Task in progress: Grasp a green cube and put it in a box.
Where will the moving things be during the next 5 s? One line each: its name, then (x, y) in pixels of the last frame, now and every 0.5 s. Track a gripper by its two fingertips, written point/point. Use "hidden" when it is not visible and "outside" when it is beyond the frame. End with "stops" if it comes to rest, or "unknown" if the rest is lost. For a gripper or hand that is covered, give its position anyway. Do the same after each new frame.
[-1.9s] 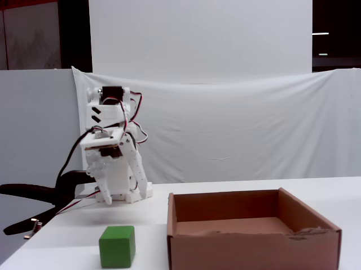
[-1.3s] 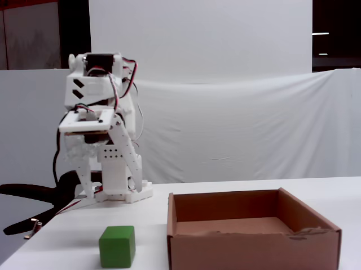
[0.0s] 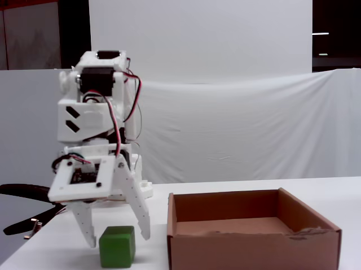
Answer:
green cube: (117, 246) (117, 246) (117, 246) (115, 246) (113, 240) (125, 214) (168, 188) (208, 190) (214, 210) (215, 217) (216, 223)
white robot gripper: (93, 246)/(147, 238) (95, 248)/(144, 243) (96, 250)/(141, 247) (96, 251)/(137, 248) (95, 245)/(134, 243) (108, 220)/(146, 217) (152, 194)/(189, 187) (192, 197)/(226, 188) (201, 216)/(230, 207) (201, 217)/(234, 207) (201, 218)/(238, 208)

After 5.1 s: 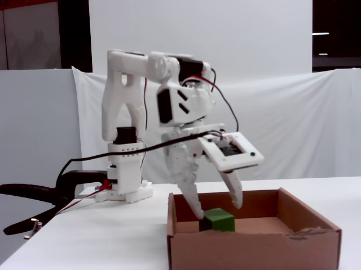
white robot gripper: (201, 218)/(239, 208) (197, 201)/(239, 190) (165, 181)/(204, 173) (116, 160)/(151, 154) (99, 190)/(126, 186) (101, 206)/(123, 203) (104, 210)/(126, 207) (106, 207)/(129, 204) (107, 206)/(132, 202) stops

